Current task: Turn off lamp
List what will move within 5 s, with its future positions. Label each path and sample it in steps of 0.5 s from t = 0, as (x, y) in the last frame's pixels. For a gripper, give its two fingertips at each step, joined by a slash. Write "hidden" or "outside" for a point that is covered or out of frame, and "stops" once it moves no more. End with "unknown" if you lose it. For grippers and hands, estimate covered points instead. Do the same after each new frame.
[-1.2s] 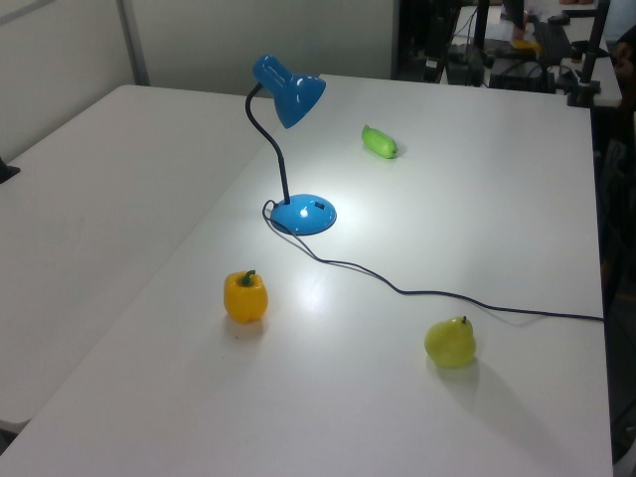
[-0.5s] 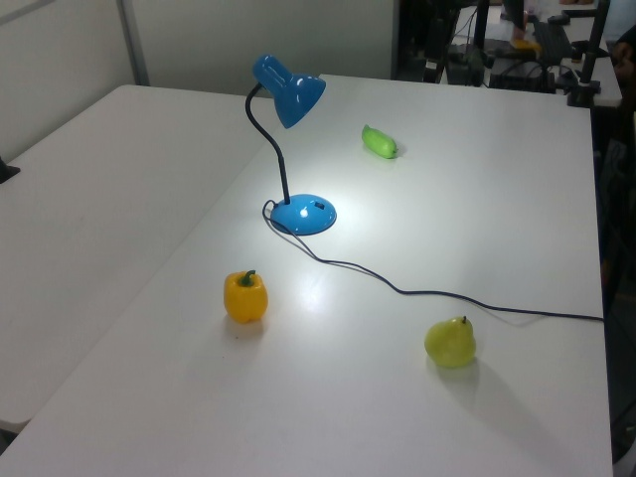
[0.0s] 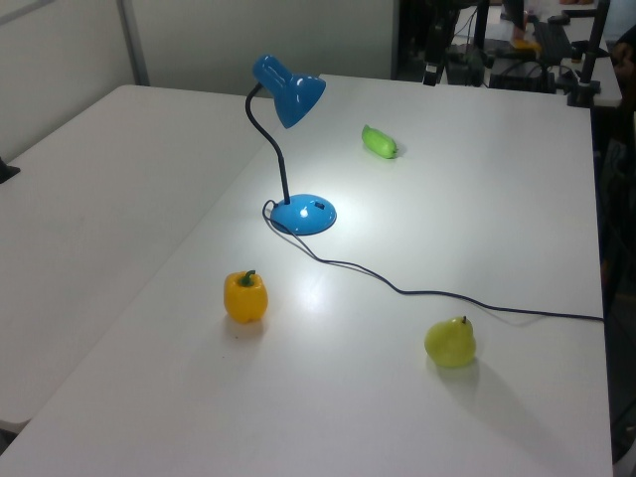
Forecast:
gripper: (438, 72)/(431, 84) (430, 86)/(429, 87) (423, 92)/(423, 92) (414, 127)/(414, 127) (395, 161)/(395, 161) (372, 191)/(372, 191) (347, 198)/(347, 199) (330, 198)/(329, 198) (322, 198)/(321, 198) (321, 203)/(321, 204) (320, 203)/(320, 204)

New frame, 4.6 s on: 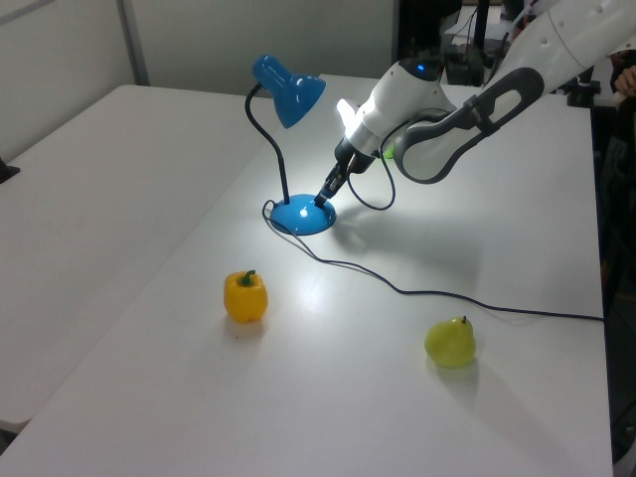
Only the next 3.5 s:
gripper: (320, 203)/(320, 204) (320, 203)/(320, 204) (324, 206)/(323, 207) (361, 202)/(361, 202) (426, 151)/(421, 165) (457, 98)/(448, 116) (456, 75)/(445, 89) (443, 61)/(431, 75)

